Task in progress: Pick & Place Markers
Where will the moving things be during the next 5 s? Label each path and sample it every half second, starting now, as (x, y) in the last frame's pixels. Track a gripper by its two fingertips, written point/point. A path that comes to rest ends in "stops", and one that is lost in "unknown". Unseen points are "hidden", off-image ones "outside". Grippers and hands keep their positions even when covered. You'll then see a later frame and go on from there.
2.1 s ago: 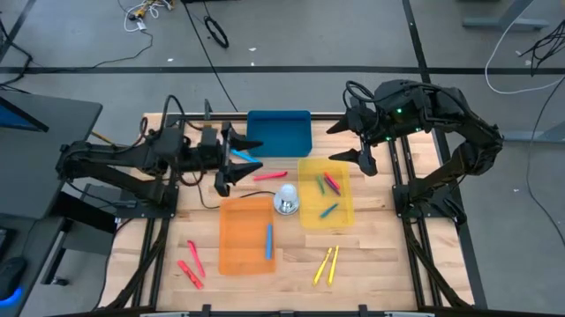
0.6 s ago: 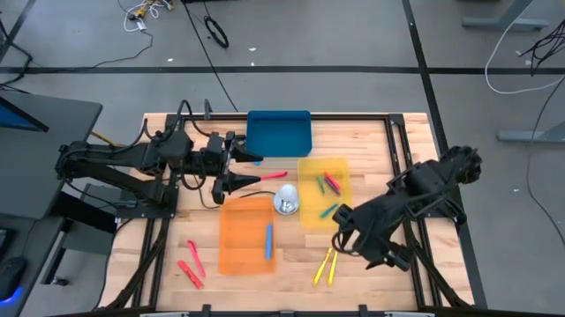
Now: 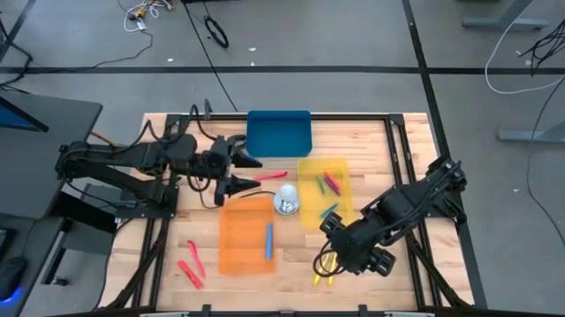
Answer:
yellow marker: (333, 266) (333, 266) hidden hidden hidden (333, 266) (333, 266) (332, 266) (335, 262) (351, 251) (362, 238)
robot's right gripper: (355, 264)/(333, 248) (354, 261)/(334, 245) (353, 267)/(332, 256) (352, 270)/(333, 261) (349, 267)/(330, 259) (347, 268)/(328, 260) (344, 269)/(326, 262) (337, 266)/(330, 263) (338, 264)/(337, 263) (351, 255)/(351, 255) (367, 244)/(367, 243)

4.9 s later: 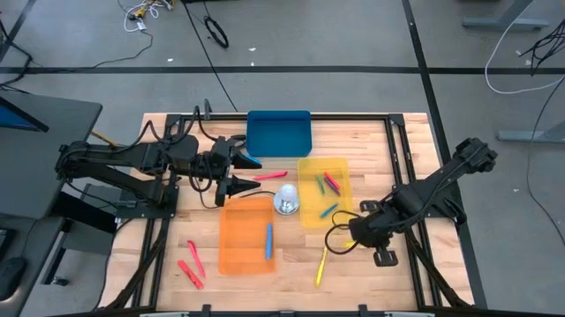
yellow marker: (363, 243) (361, 216) (350, 185) (325, 152) (310, 133) hidden hidden (289, 132) (284, 144) stops
robot's right gripper: (367, 245)/(367, 244) (365, 229)/(365, 229) (351, 186)/(352, 186) (326, 156)/(326, 156) (310, 122)/(310, 122) (306, 104)/(306, 104) (301, 115)/(301, 115) (289, 133)/(289, 133) (284, 146)/(284, 146) stops

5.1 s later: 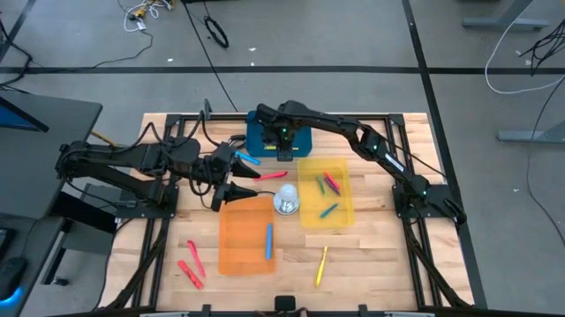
robot's left gripper: (261, 178)/(258, 194) (261, 178)/(258, 194) (261, 177)/(258, 194) (261, 173)/(259, 190) (261, 174)/(259, 191) (261, 184)/(255, 200) (244, 204)/(232, 216) stops
robot's right gripper: (283, 150)/(283, 143) (290, 138)/(291, 131) (302, 140)/(303, 133) (296, 159)/(297, 151) (294, 186)/(294, 178) (297, 210)/(296, 202) (305, 235)/(302, 227) (317, 257)/(311, 249) (328, 272)/(320, 266) (327, 267)/(318, 261) (328, 265)/(320, 261)

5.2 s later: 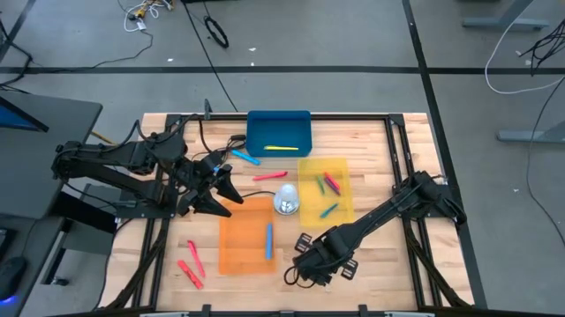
yellow marker: hidden (321, 266) (321, 266) (325, 258) (329, 251) (334, 238) (331, 220) (324, 201) (315, 180) (299, 154) (290, 130)
robot's right gripper: (325, 263)/(317, 259) (325, 262)/(318, 258) (325, 260)/(318, 257) (325, 258)/(321, 257) (325, 256)/(324, 256) (343, 236)/(343, 236) (339, 220)/(339, 220) (341, 213)/(341, 213) (325, 187)/(325, 187) (305, 156)/(305, 156) (306, 129)/(306, 129)

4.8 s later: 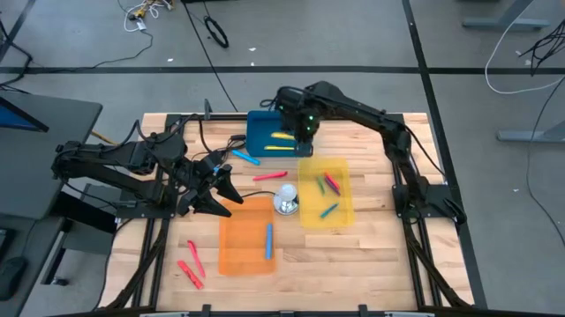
yellow marker: (290, 137) (292, 119) (288, 118) (282, 135) (281, 136) (284, 134) (288, 129) stops
robot's right gripper: (301, 140)/(301, 140) (303, 117)/(303, 117) (298, 121)/(298, 121) (291, 137)/(291, 137) (290, 137)/(290, 137) (291, 140)/(292, 135) (291, 141)/(293, 130) (276, 118)/(282, 108) (260, 74)/(269, 64) (314, 74)/(324, 62) (346, 112)/(354, 102)

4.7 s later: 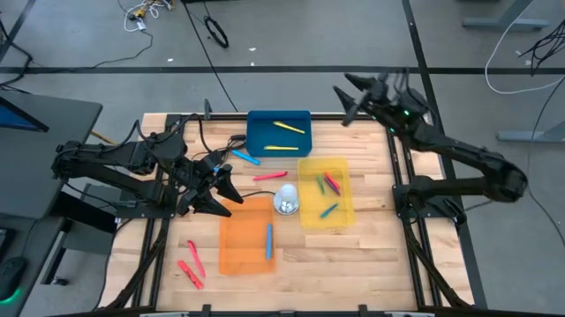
robot's left gripper: (243, 203)/(231, 216) (243, 203)/(231, 216) (243, 203)/(231, 216) (243, 203)/(231, 216) (243, 203)/(231, 216) (243, 203)/(231, 216) (243, 203)/(231, 215) (249, 161)/(246, 175) (246, 139)/(247, 152) (242, 152)/(245, 163) (241, 146)/(246, 160)
robot's right gripper: (333, 86)/(343, 74) (352, 123)/(360, 114) (362, 130)/(370, 122) (361, 139)/(369, 131) stops

